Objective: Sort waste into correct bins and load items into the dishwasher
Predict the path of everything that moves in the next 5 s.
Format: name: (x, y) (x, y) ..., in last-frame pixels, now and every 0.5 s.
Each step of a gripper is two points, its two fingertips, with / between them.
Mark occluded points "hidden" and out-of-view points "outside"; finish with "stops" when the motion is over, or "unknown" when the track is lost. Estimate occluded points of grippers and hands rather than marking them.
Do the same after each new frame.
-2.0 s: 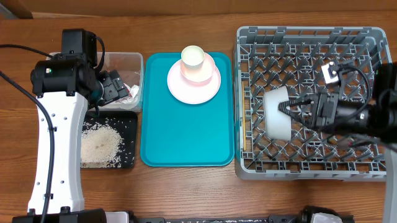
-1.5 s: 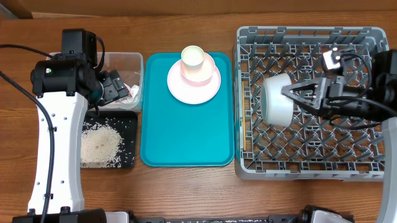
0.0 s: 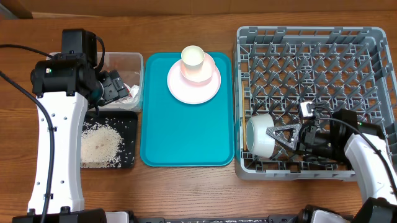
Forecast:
grey-white bowl: (260, 136) (259, 137) (259, 138) (257, 142) (257, 143) (257, 144) (257, 145) (258, 145) (262, 146) stops
robot's right gripper: (267, 132)/(267, 132) (265, 137)/(265, 137) (266, 134)/(266, 134) (265, 137)/(265, 137) (268, 135)/(268, 138) (296, 118)/(302, 124) (270, 127)/(271, 127) (250, 143)/(250, 143) (263, 147)/(265, 147) (249, 106)/(252, 106) (237, 98)/(243, 98)

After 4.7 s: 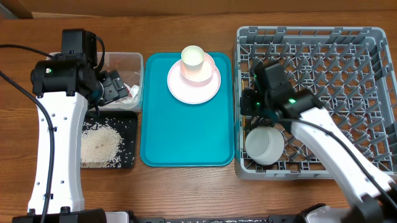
robot's right gripper: (241, 101)/(247, 102) (239, 99)/(242, 99) (240, 100)/(241, 100) (237, 98)/(240, 98) (237, 95)/(243, 95) (238, 101)/(242, 101) (239, 102)/(241, 102) (237, 101)/(243, 101) (220, 79)/(225, 78) (188, 86)/(188, 86) (194, 96)/(194, 96)

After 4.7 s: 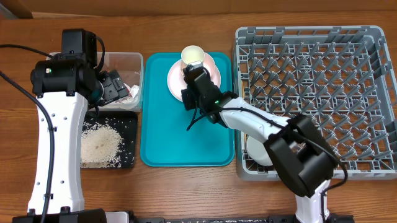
white cup: (193, 58) (193, 59) (193, 70) (194, 76) hidden hidden hidden hidden hidden hidden hidden
small pink bowl: (198, 69) (198, 70) (198, 81) (199, 86) stops
pink plate: (194, 80) (194, 81) (194, 92) (195, 98) stops
robot's right gripper: (190, 90)/(190, 90) (197, 100)/(197, 100) (194, 113)/(195, 113) (188, 124)/(189, 123) (181, 81)/(186, 79) (181, 80)/(191, 75) (180, 83)/(189, 77) (181, 83)/(188, 78) (190, 82)/(195, 79) (194, 85)/(196, 83) (197, 90)/(197, 90)

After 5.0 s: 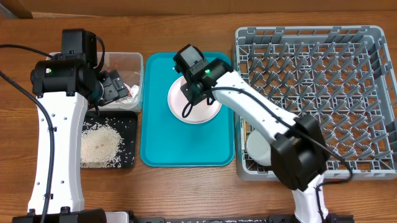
white cup: hidden (246, 59) (251, 83) (245, 96) (240, 99) (252, 95) (254, 99) (254, 101) (255, 107) (257, 114) (257, 114)
robot's right gripper: (197, 90)/(197, 90) (250, 61)/(250, 61) (265, 80)/(265, 80) (253, 94)/(253, 94) (247, 95)/(247, 95) (257, 105)/(259, 106) (272, 110)/(275, 111) (260, 84)/(261, 84) (251, 91)/(251, 91) (263, 103)/(265, 103) (259, 111)/(265, 111)

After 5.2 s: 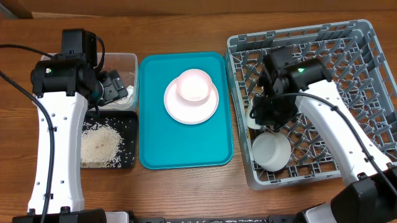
grey-white bowl: (271, 152) (271, 152) (265, 148) (261, 147) stops
white cup: (257, 113) hidden hidden hidden (251, 107) hidden (251, 107) stops
small pink bowl: (194, 87) (194, 87) (194, 87) (194, 87) (194, 87) (194, 87) (194, 87) (195, 86) (197, 84) (203, 80) (226, 66)
robot's right gripper: (256, 124)/(263, 124) (240, 143)/(249, 143) (240, 139)/(242, 139) (234, 137)/(237, 137) (236, 133)/(242, 133) (202, 109)/(212, 107) (177, 100)/(191, 93) (175, 96)/(187, 87) (189, 97)/(194, 94) (183, 84)/(183, 84) (254, 24)/(254, 24)

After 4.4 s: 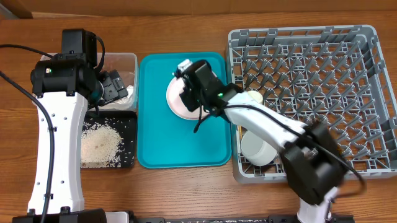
small pink bowl: (200, 82) (223, 68) (247, 53) (247, 59) (246, 66) (246, 71) stops
robot's right gripper: (186, 89)/(186, 89) (246, 24)/(246, 24) (249, 47)/(249, 47) (244, 51)/(244, 51) (253, 53)/(253, 57) (279, 49)/(278, 53) (279, 46)/(280, 47) (246, 69)/(248, 69) (243, 83)/(245, 83) (255, 79)/(257, 79) (235, 68)/(237, 68)

